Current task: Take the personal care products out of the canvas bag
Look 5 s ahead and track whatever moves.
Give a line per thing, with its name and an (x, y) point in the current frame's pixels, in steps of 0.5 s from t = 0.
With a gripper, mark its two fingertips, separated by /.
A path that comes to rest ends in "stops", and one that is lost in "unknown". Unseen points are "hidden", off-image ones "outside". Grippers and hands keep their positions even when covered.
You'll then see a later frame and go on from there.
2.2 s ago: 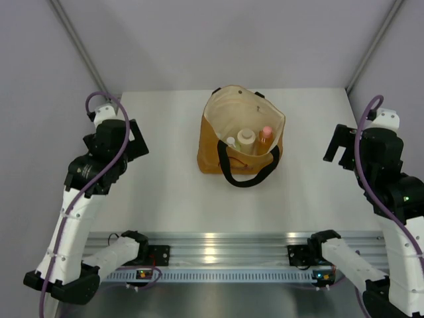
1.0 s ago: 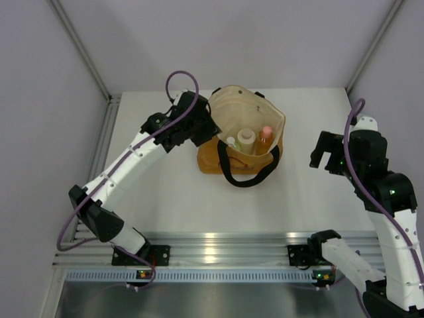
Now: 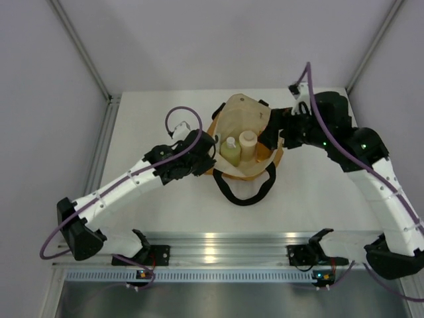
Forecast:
white bottle with dark cap: hidden (214, 146) (214, 148) (214, 148) (214, 148) (214, 148) (216, 147) (219, 145) (225, 142) (249, 121) (285, 102)
robot's left gripper: (212, 164)/(212, 164) (207, 165)/(207, 165) (205, 164)/(205, 164) (202, 163)/(202, 163) (201, 162)/(201, 162) (203, 162)/(203, 162) (204, 162)/(204, 162) stops
robot's right gripper: (259, 138)/(279, 134) (226, 143)/(244, 136) (211, 139)/(228, 137) (203, 139)/(220, 138) (207, 139)/(222, 137) (209, 139)/(220, 139) (209, 139)/(220, 139) (212, 130)/(223, 130) (217, 127)/(229, 124) (234, 107)/(247, 103) (296, 80)/(310, 81)

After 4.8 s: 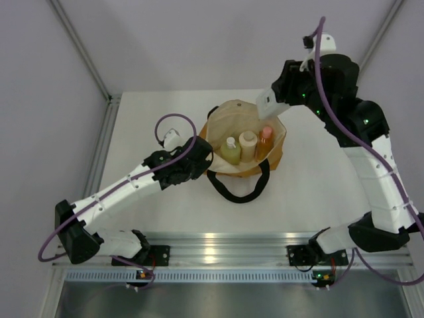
white bottle with dark cap: (274, 101) (306, 104) (312, 146) (302, 169) (297, 179) stops
robot's right gripper: (275, 84)/(289, 83) (310, 86)/(325, 87) (311, 131)/(325, 131) (299, 171)/(311, 172) (292, 166)/(310, 168) (293, 140)/(316, 143) (273, 120)/(292, 118) (237, 134)/(253, 129) (228, 138)/(241, 133) (222, 145)/(235, 140) (222, 148)/(234, 143)

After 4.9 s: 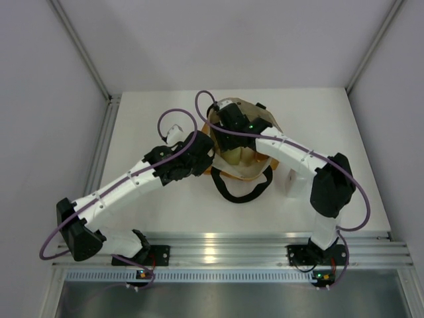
pale green bottle with white cap: (231, 152) (231, 152) (233, 150) (244, 131) (281, 113) (327, 110) (328, 143) (313, 160) (308, 158) stops
robot's right gripper: (222, 147)/(234, 142) (225, 145)/(231, 143) (230, 144)/(236, 141) (241, 122)/(249, 120) (289, 96)/(299, 94) (335, 89)/(346, 89) (335, 125)/(344, 127) (315, 151)/(323, 153) (309, 148)/(317, 149) (305, 138)/(323, 142) (300, 105)/(327, 108)

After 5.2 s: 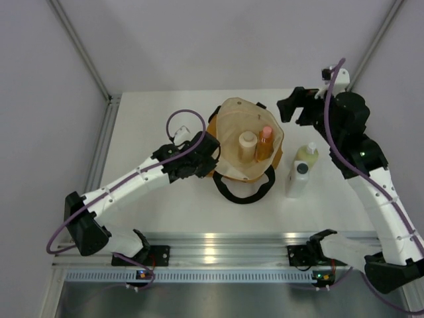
cream bottle with wide cap: (247, 146) (247, 146) (247, 146) (247, 146) (247, 147) (246, 148) (245, 149) (245, 144) (253, 127) (273, 110) (322, 105)
robot's right gripper: (279, 102)/(304, 100) (240, 128)/(258, 123) (238, 135)/(253, 130) (240, 137)/(253, 133) (241, 139)/(253, 136) (242, 138)/(251, 136) (241, 141)/(250, 139) (242, 135)/(251, 132) (245, 121)/(254, 116) (274, 85)/(286, 82) (329, 71)/(343, 72)

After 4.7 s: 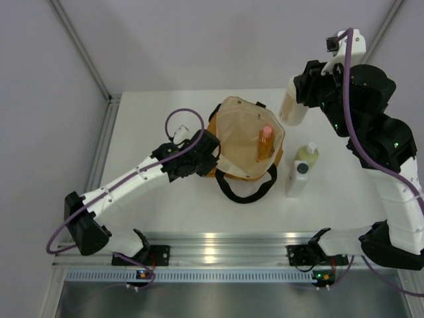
cream bottle with wide cap: (295, 101) (345, 109) (344, 133) (332, 147) (328, 153) (327, 154) hidden (327, 154) stops
robot's right gripper: (298, 77)/(312, 75) (353, 87)/(367, 90) (352, 122)/(362, 126) (336, 132)/(345, 135) (330, 141)/(339, 144) (329, 132)/(347, 138) (285, 101)/(306, 100) (241, 125)/(257, 121) (254, 127)/(268, 125) (261, 128)/(274, 126) (262, 134)/(274, 132)

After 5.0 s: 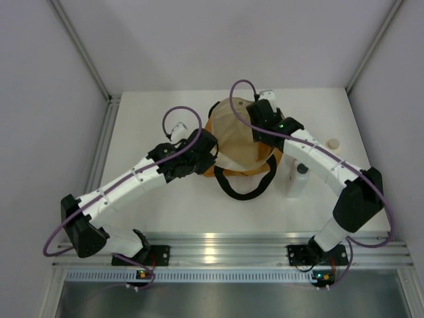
orange bottle with pink cap: (265, 143) (265, 143) (265, 144) (260, 148) (253, 149) (248, 139) (247, 131) (244, 128) (230, 141) (214, 171) (205, 189)
robot's left gripper: (213, 161)/(213, 161) (213, 161)/(213, 161) (213, 161)/(213, 161) (214, 159)/(214, 159) (215, 158)/(215, 158) (208, 161)/(222, 148) (198, 146)/(219, 131) (141, 125)/(164, 107) (129, 139)/(154, 123) (123, 135)/(148, 118) (115, 135)/(140, 117)
robot's right gripper: (262, 133)/(274, 131) (263, 131)/(272, 130) (263, 130)/(270, 130) (256, 135)/(263, 134) (250, 137)/(256, 135) (249, 122)/(255, 119) (250, 110)/(258, 105) (245, 106)/(252, 101) (230, 112)/(235, 104) (198, 153)/(202, 144) (193, 179)/(195, 171)

